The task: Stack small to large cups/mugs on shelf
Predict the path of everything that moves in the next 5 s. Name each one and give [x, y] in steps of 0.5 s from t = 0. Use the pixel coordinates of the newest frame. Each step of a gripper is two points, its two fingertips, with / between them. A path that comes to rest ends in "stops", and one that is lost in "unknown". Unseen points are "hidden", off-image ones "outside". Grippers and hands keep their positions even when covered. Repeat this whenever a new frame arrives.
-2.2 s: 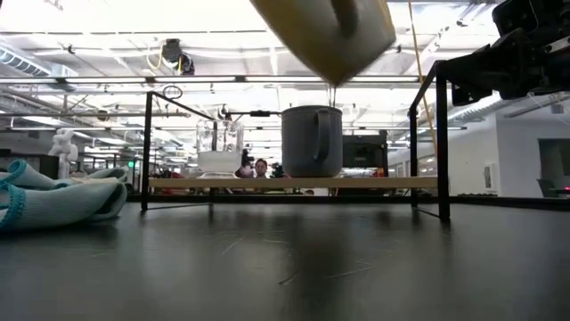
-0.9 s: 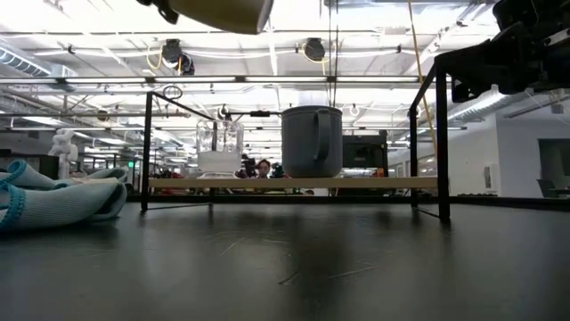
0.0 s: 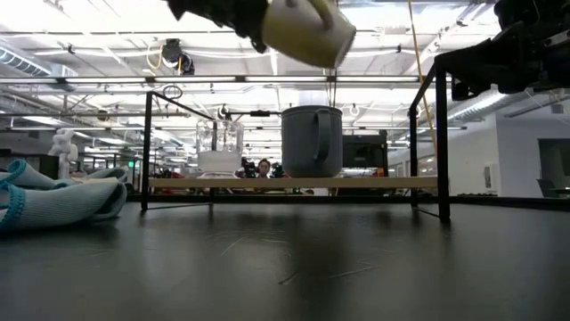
yellow and white striped mug: [308, 31] [327, 46] [346, 60] [360, 77] [353, 103] [347, 128] [350, 131] [354, 118] [350, 73] [353, 97] [356, 121]
gray mug: [312, 141] [312, 141] [312, 141] [308, 141] [291, 141] [277, 142] stops
left gripper: [287, 29]/[290, 23] [306, 41]/[310, 35] [326, 53]/[330, 47] [341, 67]/[346, 62] [337, 89]/[342, 85] [334, 109]/[340, 106] [338, 110]/[344, 106] [341, 92]/[347, 89] [335, 34]/[343, 31] [338, 55]/[346, 52] [341, 76]/[349, 73]
right gripper: [434, 58]/[436, 65] [434, 52]/[436, 59] [434, 47]/[436, 53] [434, 43]/[436, 49] [434, 47]/[436, 54] [434, 51]/[436, 57] stops

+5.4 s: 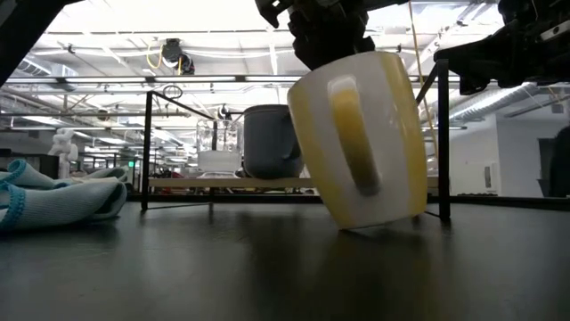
yellow and white striped mug: [358, 140] [367, 143] [375, 146] [384, 149] stops
left gripper: [343, 93]/[352, 90] [346, 71]/[350, 67] [348, 49]/[349, 44] [351, 27]/[347, 21] [287, 26]/[284, 24] [223, 25]/[220, 27] [176, 43]/[172, 47] [153, 87]/[149, 92] [145, 98]/[141, 103] stops
right gripper: [434, 53]/[436, 59] [434, 53]/[436, 59] [434, 53]/[436, 59] [434, 53]/[436, 59] [434, 53]/[436, 59] [434, 53]/[436, 59] [436, 51]/[438, 57] [441, 46]/[443, 53] [442, 52]/[445, 59] [418, 24]/[420, 32] [378, 4]/[383, 7]

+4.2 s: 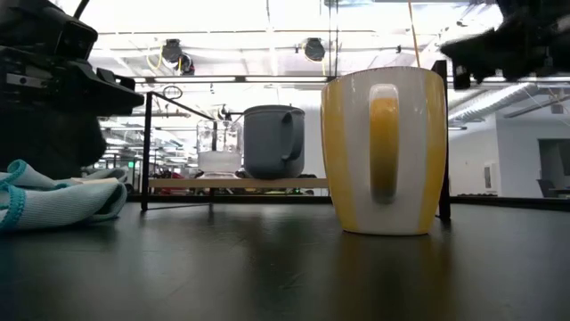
yellow and white striped mug: [384, 149] [384, 149] [384, 149] [384, 149] [384, 149] [384, 149] [384, 149] [386, 149] [391, 148] [391, 145] [369, 112]
right gripper: [439, 47]/[442, 54] [403, 9]/[406, 17] [362, 0]/[367, 1] [363, 44]/[369, 46] [366, 80]/[373, 84] [377, 90]/[389, 94] [394, 106]/[409, 107] [405, 116]/[419, 116] [405, 117]/[416, 117] [401, 115]/[410, 115] [377, 82]/[384, 82]

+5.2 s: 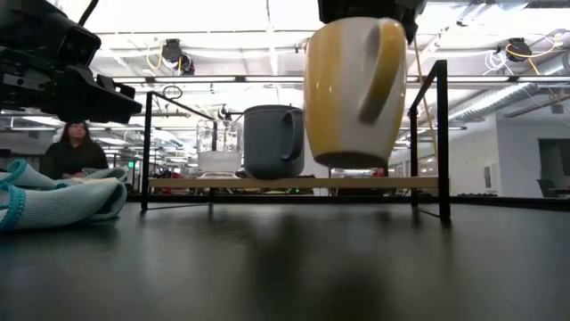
yellow and white striped mug: [355, 92] [358, 103] [361, 122] [354, 122] [359, 126] [371, 130] [371, 129] [371, 135] stops
right gripper: [363, 62]/[370, 62] [368, 78]/[374, 78] [369, 103]/[375, 103] [365, 104]/[371, 104] [370, 110]/[377, 110] [384, 113]/[390, 113] [384, 112]/[390, 112] [383, 118]/[391, 118] [380, 118]/[392, 118] [379, 117]/[392, 117] [366, 102]/[377, 103]

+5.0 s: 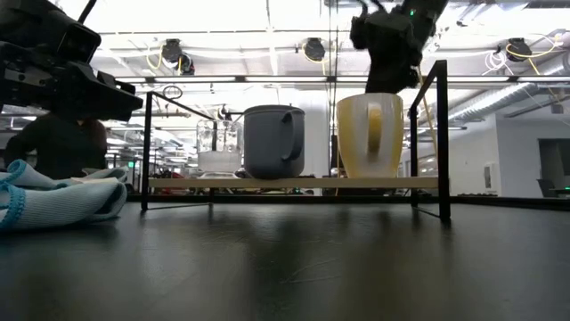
left gripper: [143, 101]/[140, 107] [143, 102]/[140, 108] [143, 102]/[140, 108] [143, 101]/[140, 107] [143, 96]/[139, 102] [157, 96]/[154, 101] [185, 55]/[182, 60] [206, 74]/[202, 76] [220, 105]/[216, 105] [222, 115]/[219, 115] [220, 116]/[216, 116]
right gripper: [366, 102]/[377, 103] [370, 60]/[377, 63] [388, 40]/[392, 44] [424, 41]/[428, 46] [452, 56]/[457, 63] [470, 66]/[473, 73] [476, 60]/[479, 68] [477, 61]/[481, 68] [478, 64]/[481, 71] stops

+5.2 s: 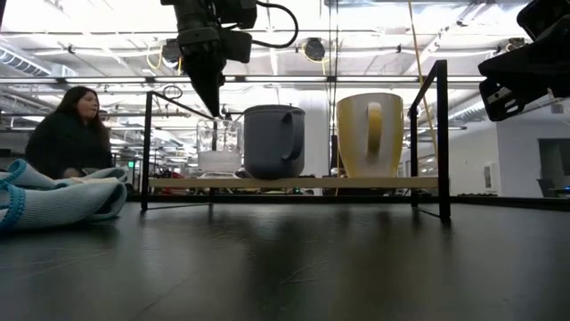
small clear glass cup: [219, 148] [219, 148] [219, 148] [219, 148] [217, 148] [212, 148] [206, 147] [202, 148] [204, 149] stops
left gripper: [219, 116]/[215, 116] [219, 121]/[215, 121] [218, 136]/[214, 136] [218, 139]/[214, 139] [218, 139]/[215, 138] [217, 138]/[218, 137] [215, 137]/[221, 135] [215, 138]/[223, 134] [218, 138]/[227, 133] stops

